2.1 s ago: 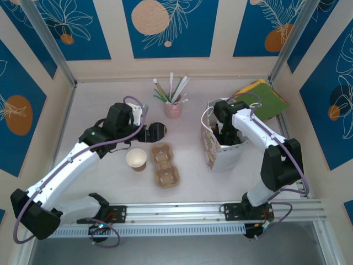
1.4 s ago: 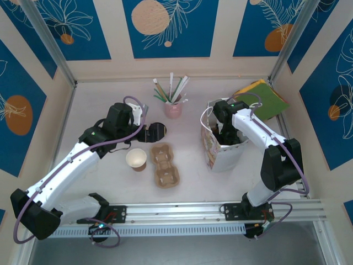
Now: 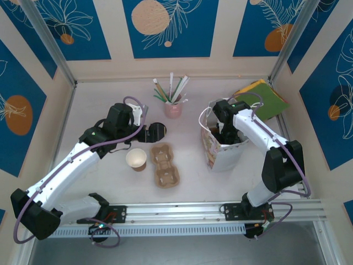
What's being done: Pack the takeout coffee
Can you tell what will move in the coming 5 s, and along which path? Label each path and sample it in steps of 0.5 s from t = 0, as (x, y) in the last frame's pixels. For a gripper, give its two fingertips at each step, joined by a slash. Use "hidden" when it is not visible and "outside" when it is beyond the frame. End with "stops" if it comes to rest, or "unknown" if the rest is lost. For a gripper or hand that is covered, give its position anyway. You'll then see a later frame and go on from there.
robot's left gripper: (146, 130)/(163, 131) (146, 130)/(163, 131) (146, 130)/(163, 131) (146, 130)/(163, 131) (146, 130)/(163, 131) (146, 130)/(163, 131) (145, 131)/(163, 132) (145, 131)/(162, 132) (144, 130)/(162, 131) (142, 122)/(161, 122) (131, 114)/(152, 114)
robot's right gripper: (215, 153)/(232, 152) (214, 153)/(233, 152) (214, 152)/(233, 152) (215, 153)/(234, 152) (216, 154)/(235, 153) (216, 153)/(235, 152) (218, 150)/(236, 150) (219, 142)/(236, 143) (221, 133)/(238, 135) (234, 118)/(242, 119) (268, 121)/(268, 121)

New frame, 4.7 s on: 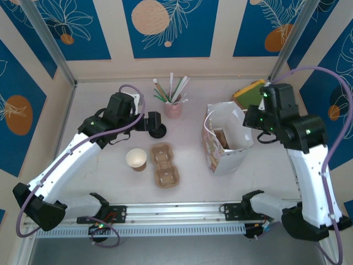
robot's left gripper: (137, 118)/(157, 118) (127, 114)/(149, 114) (124, 116)/(146, 115) (137, 114)/(156, 114) (153, 110)/(164, 110) (159, 101)/(167, 101) (165, 101)/(171, 101) (168, 101)/(168, 101) (168, 95)/(168, 95) (164, 93)/(164, 93) (162, 92)/(162, 92)
robot's right gripper: (251, 114)/(252, 114) (269, 131)/(269, 131) (263, 139)/(264, 140) (257, 127)/(273, 141) (255, 125)/(273, 141) (255, 119)/(272, 134) (253, 118)/(270, 133) (249, 116)/(265, 131) (241, 115)/(256, 126) stops

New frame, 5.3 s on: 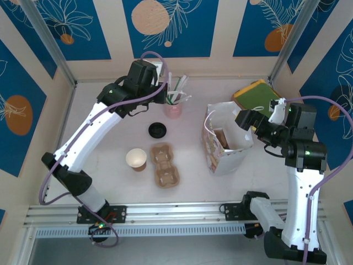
white wrapped straw: (174, 93) (198, 92) (212, 103) (218, 117) (220, 125) stops
robot's left gripper: (164, 90)/(164, 90) (184, 90)/(184, 90) (206, 104)/(206, 104) (211, 105)/(211, 105) (210, 104)/(217, 110) (201, 96)/(217, 109) (179, 88)/(199, 99) (163, 91)/(183, 100) (154, 89)/(174, 95) (151, 88)/(172, 93) (151, 89)/(172, 93)
robot's right gripper: (238, 117)/(254, 127) (239, 117)/(255, 127) (239, 118)/(255, 128) (238, 120)/(255, 130) (238, 120)/(255, 130) (240, 111)/(257, 122) (258, 91)/(276, 105) (269, 78)/(285, 94) (264, 90)/(276, 101) (255, 99)/(268, 106) (255, 101)/(268, 107)

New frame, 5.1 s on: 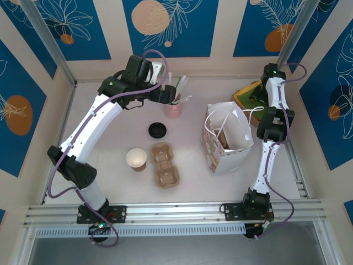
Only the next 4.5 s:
green napkin: (261, 103) (262, 102) (265, 101) (267, 95) (264, 99) (262, 106) (262, 107) (262, 107) (265, 106) (268, 101)
robot's right gripper: (255, 102)/(267, 107) (261, 102)/(265, 104) (266, 99)/(266, 99) (270, 88)/(271, 88) (266, 94)/(266, 94) (261, 93)/(270, 98) (257, 103)/(270, 109) (255, 109)/(265, 114) (261, 110)/(262, 110) (267, 104)/(267, 104)

